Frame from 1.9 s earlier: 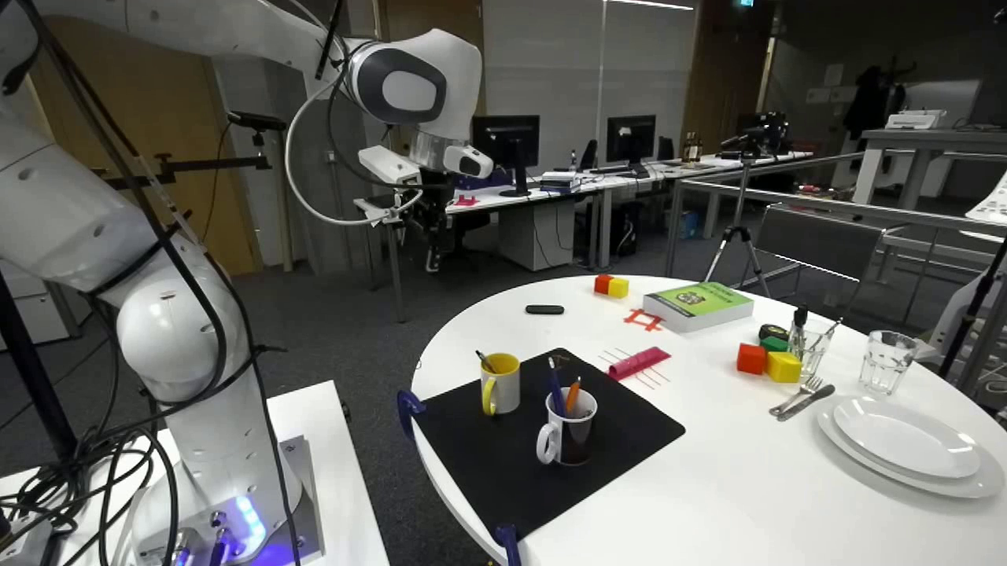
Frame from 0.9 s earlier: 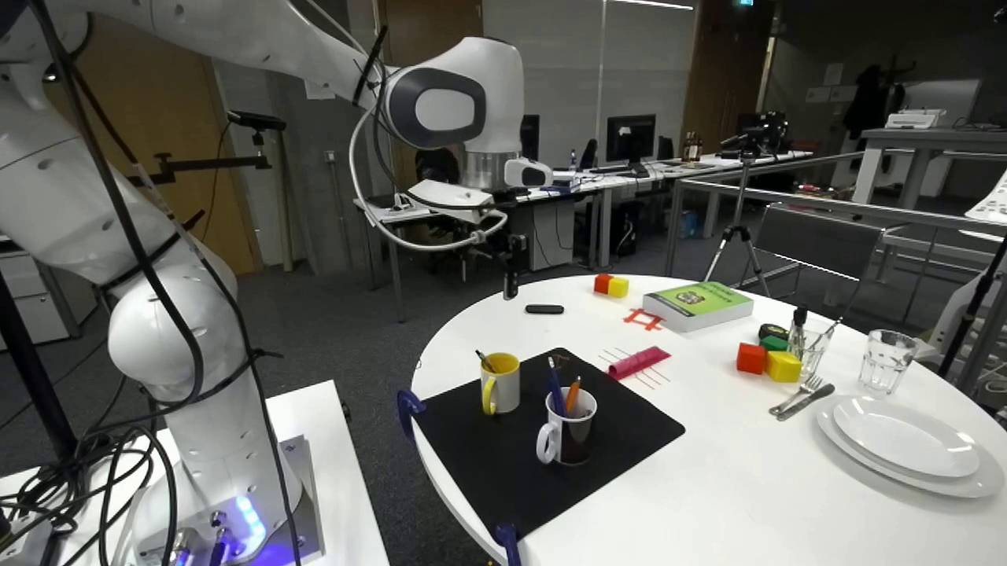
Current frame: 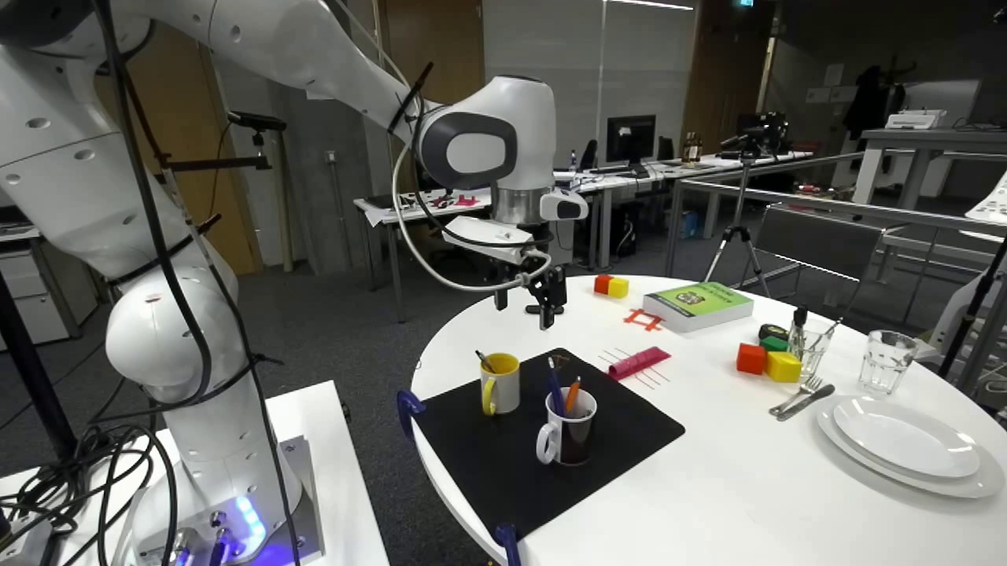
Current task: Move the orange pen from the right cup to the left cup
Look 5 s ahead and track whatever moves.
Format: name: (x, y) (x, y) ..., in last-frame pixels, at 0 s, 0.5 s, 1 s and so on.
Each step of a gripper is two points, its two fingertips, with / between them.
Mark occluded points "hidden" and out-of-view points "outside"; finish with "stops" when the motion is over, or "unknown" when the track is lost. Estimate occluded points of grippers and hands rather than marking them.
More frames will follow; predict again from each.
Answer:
gripper: (547, 328)/(505, 311) (577, 329)/(534, 315) (596, 341)/(551, 329) (595, 342)/(551, 330) (598, 355)/(553, 343) (610, 369)/(567, 354) (619, 375)/(576, 360) (618, 392)/(576, 376) (618, 392)/(575, 377) (607, 392)/(587, 386) (598, 391)/(596, 390)

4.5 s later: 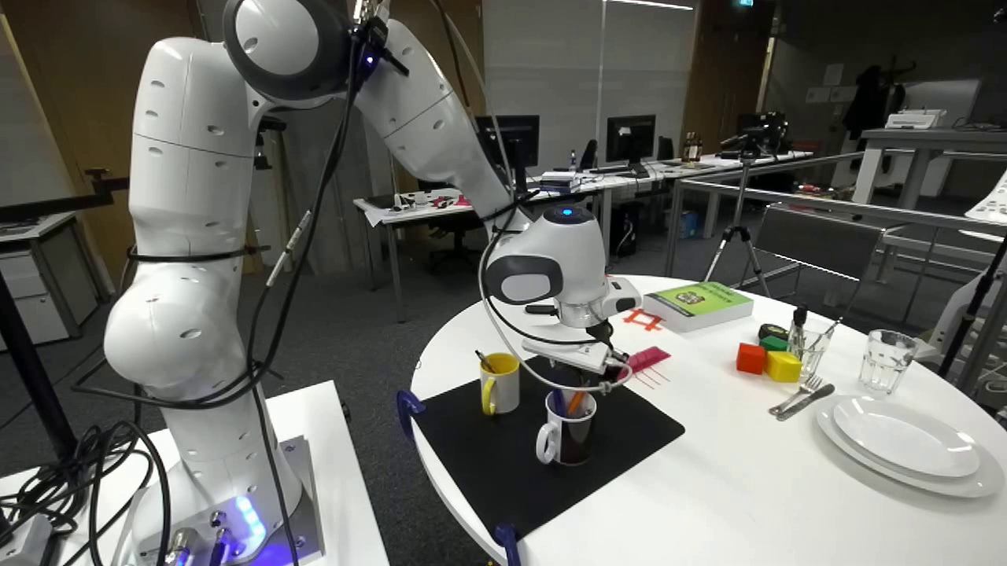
gripper: (606, 392)/(588, 386) (598, 391)/(596, 390) (599, 390)/(595, 389) (613, 379)/(586, 370) (619, 387)/(588, 365) (618, 382)/(590, 358) (607, 394)/(582, 371) (607, 398)/(582, 376) (607, 403)/(590, 388) (601, 397)/(599, 395) (601, 396)/(598, 393)

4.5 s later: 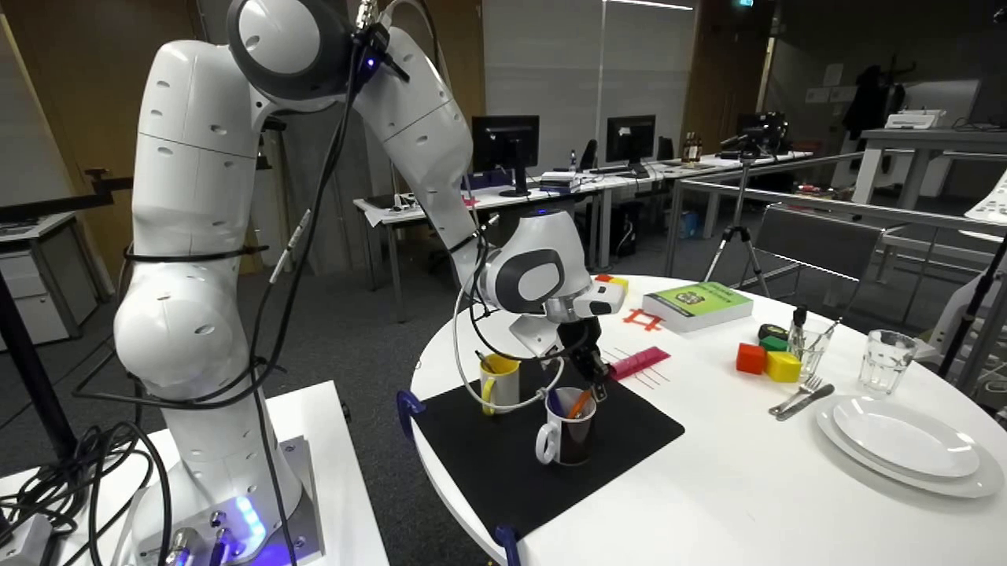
orange pen: (573, 415) (576, 408) (579, 401) (579, 386) (581, 369) (578, 340) (558, 321) (543, 309) (538, 308) (532, 307) (523, 309)
gripper: (601, 398)/(598, 395) (601, 396)/(598, 394) (610, 378)/(608, 376) (609, 357)/(606, 356) (608, 336)/(604, 335) (600, 307)/(596, 306) (579, 287)/(576, 287) (555, 278)/(552, 277) (549, 277)/(545, 277) (549, 275)/(546, 274) (539, 274)/(536, 274)

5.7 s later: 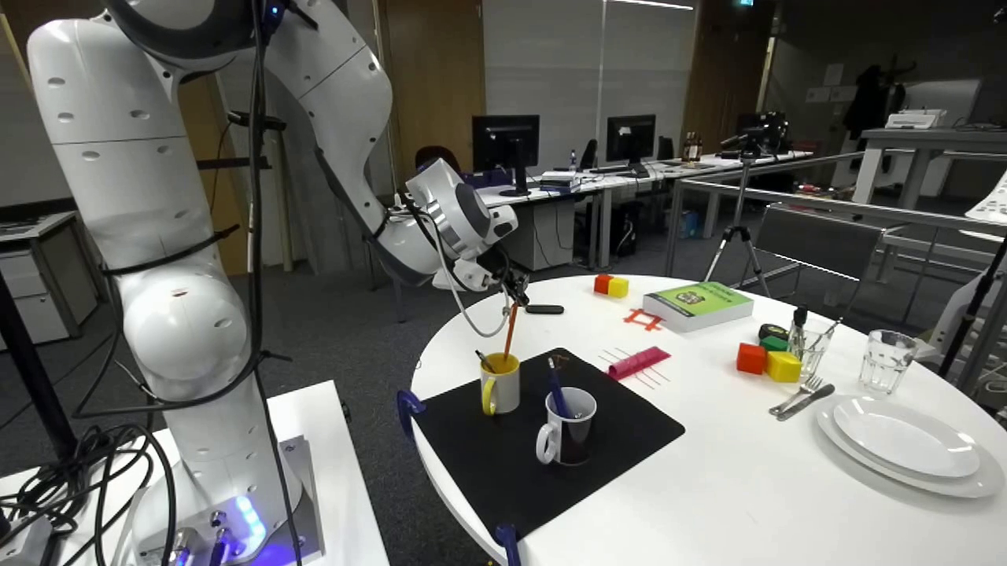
orange pen: (510, 335) (502, 348) (505, 349) (505, 355) (504, 364) stops
gripper: (526, 302)/(523, 302) (517, 317)/(514, 316) (518, 318)/(514, 318) (514, 323)/(510, 323) (513, 336)/(510, 336) (521, 342)/(505, 341) (523, 342)/(488, 342) (517, 329)/(481, 329) (520, 316)/(485, 317) (517, 297)/(483, 297) (514, 272)/(480, 272)

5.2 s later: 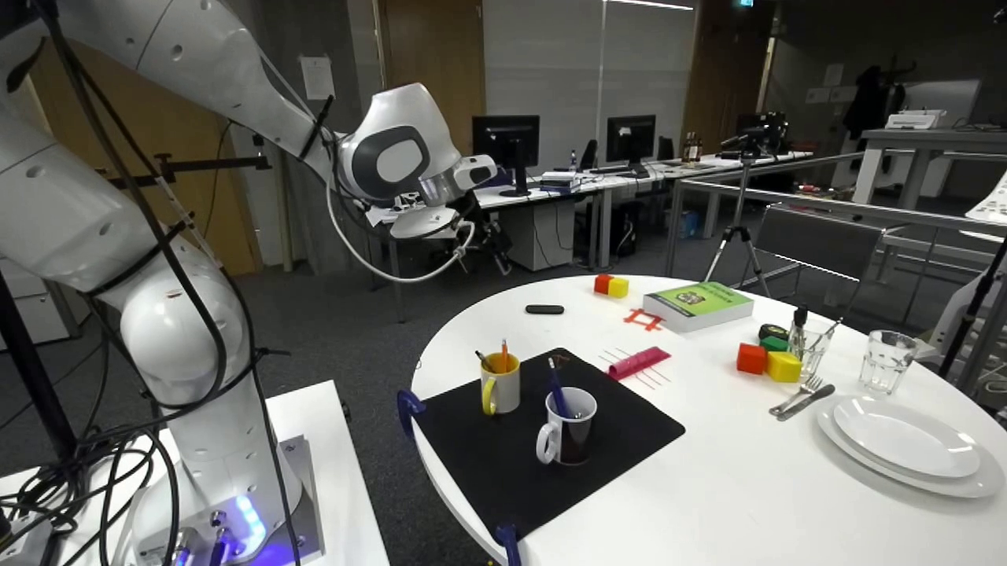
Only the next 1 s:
gripper: (508, 270)/(474, 269) (492, 273)/(456, 268) (485, 278)/(449, 271)

